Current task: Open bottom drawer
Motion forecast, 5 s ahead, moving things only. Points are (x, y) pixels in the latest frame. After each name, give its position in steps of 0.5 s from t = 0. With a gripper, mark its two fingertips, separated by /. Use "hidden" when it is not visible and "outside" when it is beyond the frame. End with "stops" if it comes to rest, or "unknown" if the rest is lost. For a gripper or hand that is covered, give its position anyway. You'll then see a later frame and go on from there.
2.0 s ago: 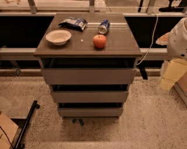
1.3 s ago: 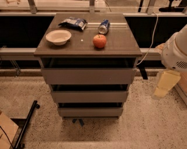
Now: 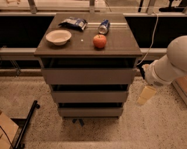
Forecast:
gripper with yellow fingers: (138, 105)/(143, 67) (132, 109)/(136, 73) (130, 111)/(135, 77) (128, 115)/(133, 81) (122, 119)/(128, 86) (116, 119)/(122, 89) (113, 121)/(119, 92) (112, 124)/(117, 96) (113, 127)/(118, 101) (114, 127)/(119, 102) (112, 128)/(118, 104)

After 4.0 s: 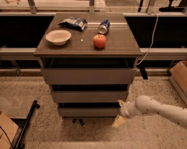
gripper with yellow fingers: (113, 127)/(118, 101) (114, 127)/(119, 102) (112, 128)/(118, 104) (111, 126)/(118, 105) (110, 124)/(118, 104) (107, 121)/(115, 103) (106, 119)/(114, 103) (106, 117)/(113, 104) (105, 116)/(110, 105) (106, 116)/(109, 108) (106, 115)/(108, 109)

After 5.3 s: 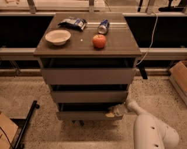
grey drawer: (90, 110) (90, 110) (90, 110) (90, 111) (90, 114) (90, 116) (90, 116) (90, 116) (90, 118) (90, 119) (90, 120)
gripper with yellow fingers: (106, 115)/(108, 109) (106, 115)/(108, 109) (105, 117)/(109, 109) (106, 120)/(110, 110) (108, 121)/(110, 115) (109, 126)/(110, 119) (109, 126)/(110, 119) (109, 126)/(111, 119) (110, 129)/(113, 122) (112, 132)/(114, 124) (112, 133)/(115, 125)

